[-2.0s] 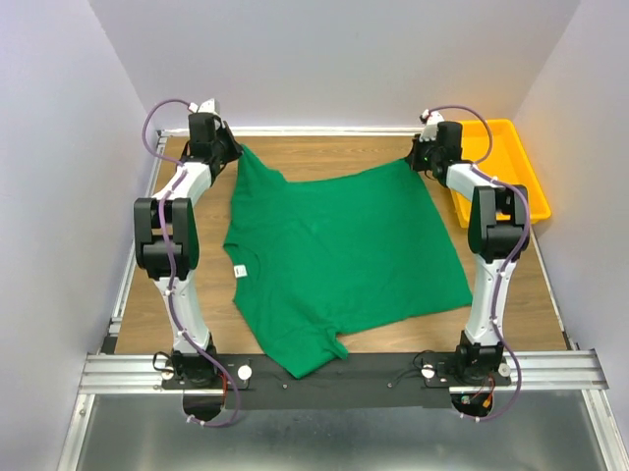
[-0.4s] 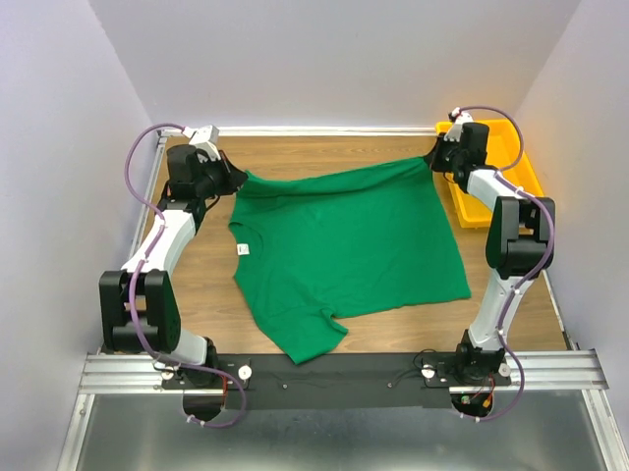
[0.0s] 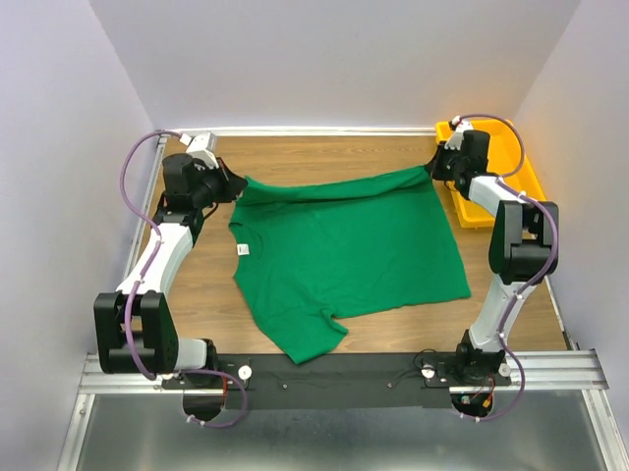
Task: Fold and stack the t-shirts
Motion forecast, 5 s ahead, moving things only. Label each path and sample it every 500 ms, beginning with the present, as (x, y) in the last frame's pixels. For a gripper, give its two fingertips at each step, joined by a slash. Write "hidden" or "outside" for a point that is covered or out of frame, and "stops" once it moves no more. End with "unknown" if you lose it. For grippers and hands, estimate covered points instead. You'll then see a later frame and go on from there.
robot's left gripper: (246, 180)/(246, 180) (248, 193)/(248, 193) (254, 204)/(254, 204) (258, 213)/(258, 213) (262, 223)/(262, 223) (269, 230)/(269, 230) (276, 239)/(276, 239) (280, 264)/(301, 265) (272, 237)/(296, 235) (272, 240)/(296, 238) (272, 242)/(296, 239)
robot's right gripper: (427, 167)/(427, 167) (429, 170)/(429, 170) (430, 173)/(430, 173) (428, 177)/(445, 176) (426, 180)/(443, 180) (425, 182)/(441, 182) (424, 182)/(440, 182) (423, 183)/(439, 183) (422, 184)/(431, 184) (429, 190)/(439, 190) (429, 191)/(433, 191)

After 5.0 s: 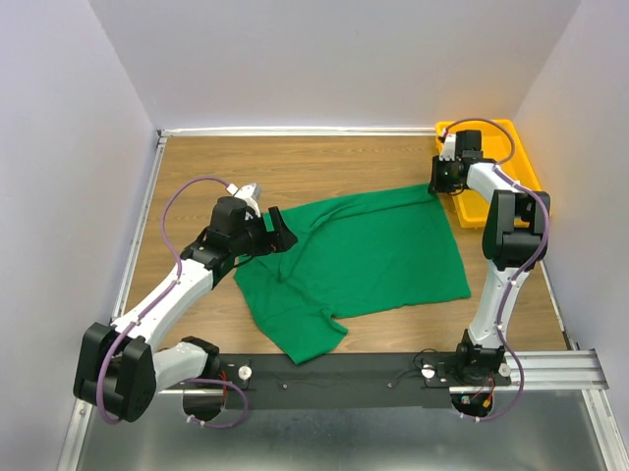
robot's left gripper: (272, 242)/(296, 239) (272, 242)/(296, 239) (272, 241)/(296, 239) (271, 242)/(296, 240) (283, 225)/(300, 225) (295, 235)/(295, 235) (296, 234)/(296, 234) (302, 245)/(302, 245) (306, 253)/(306, 253) (305, 257)/(305, 257) (292, 251)/(307, 255)
robot's right gripper: (429, 191)/(433, 191) (432, 192)/(432, 192) (439, 202)/(439, 202) (437, 212)/(451, 209) (420, 212)/(432, 207) (417, 215)/(428, 211) (417, 216)/(428, 211) (417, 216)/(428, 211) (418, 213)/(430, 209) (418, 212)/(430, 208) (419, 205)/(432, 202)

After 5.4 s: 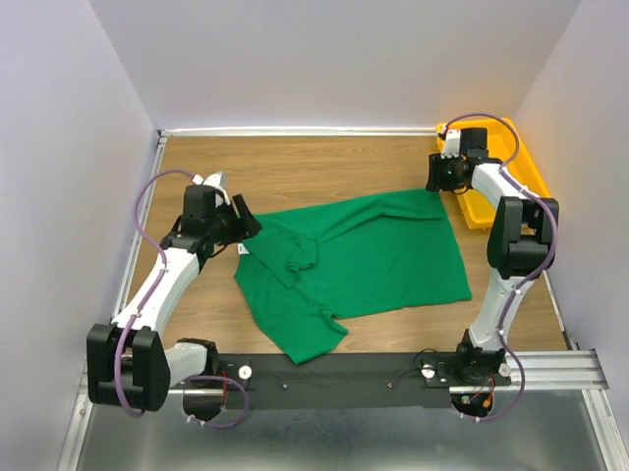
robot's left gripper: (244, 231)/(261, 226) (238, 239)/(255, 232) (236, 244)/(253, 238) (236, 244)/(253, 237) (235, 245)/(252, 238) (237, 236)/(251, 228) (245, 253)/(257, 245) (253, 263)/(265, 256) (254, 264)/(265, 257) (256, 266)/(268, 259) (261, 267)/(273, 260)
robot's right gripper: (427, 188)/(440, 187) (429, 194)/(441, 193) (433, 193)/(435, 193) (436, 180)/(436, 180) (434, 177)/(439, 176) (401, 186)/(411, 178) (333, 250)/(341, 245) (318, 263)/(326, 263) (313, 262)/(319, 262) (318, 263)/(318, 263) (325, 259)/(325, 259)

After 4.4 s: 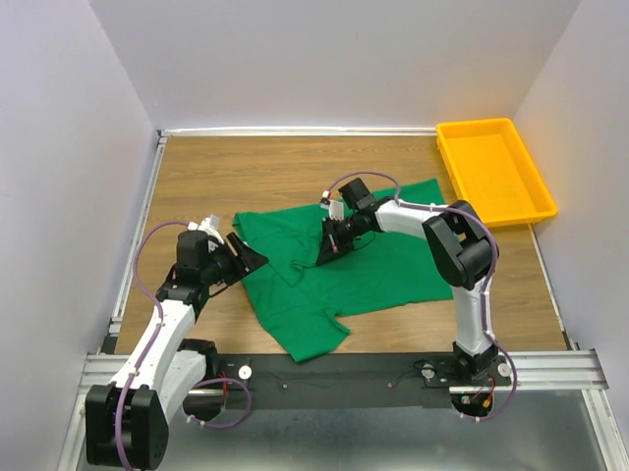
green t-shirt: (348, 260) (348, 260) (348, 260) (348, 260) (348, 260) (348, 260) (348, 260) (348, 260) (347, 259) (335, 253) (318, 243)
robot's left gripper: (256, 266)/(268, 259) (261, 267)/(273, 260) (278, 274)/(290, 269) (283, 279)/(296, 275) (286, 284)/(300, 281) (286, 282)/(300, 279) (241, 232)/(259, 222) (235, 220)/(247, 213) (234, 225)/(242, 221) (241, 214)/(241, 214) (230, 184)/(230, 184)
robot's right gripper: (317, 263)/(317, 263) (324, 259)/(324, 259) (330, 257)/(330, 257) (333, 256)/(333, 256) (334, 253)/(334, 253) (337, 251)/(337, 251) (346, 223)/(364, 206) (367, 226)/(381, 210) (375, 221)/(390, 207) (382, 217)/(398, 204) (389, 206)/(410, 198)

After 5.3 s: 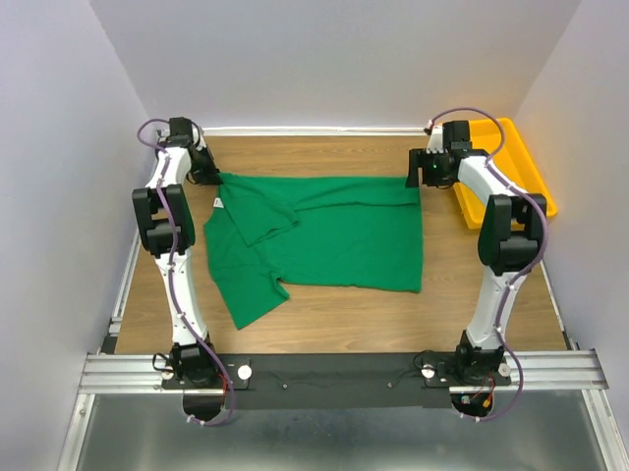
green t-shirt: (309, 236) (306, 235) (313, 223) (320, 214) (320, 214) (321, 213) (323, 209) stops
robot's left gripper: (220, 183)/(220, 183) (216, 185)/(216, 185) (218, 183)/(218, 183) (193, 151)/(209, 142) (167, 190)/(193, 179) (167, 211)/(191, 199) (208, 199)/(231, 198) (260, 252)/(280, 254) (262, 258)/(281, 260) (274, 229)/(289, 236) (268, 230)/(281, 237)
robot's right gripper: (406, 186)/(428, 185) (404, 184)/(415, 185) (409, 156)/(409, 156) (396, 148)/(419, 143) (314, 315)/(297, 291) (289, 301)/(284, 284) (284, 266)/(284, 266) (279, 253)/(279, 253) (288, 236)/(288, 236) (290, 239)/(290, 239) (292, 233)/(292, 233)

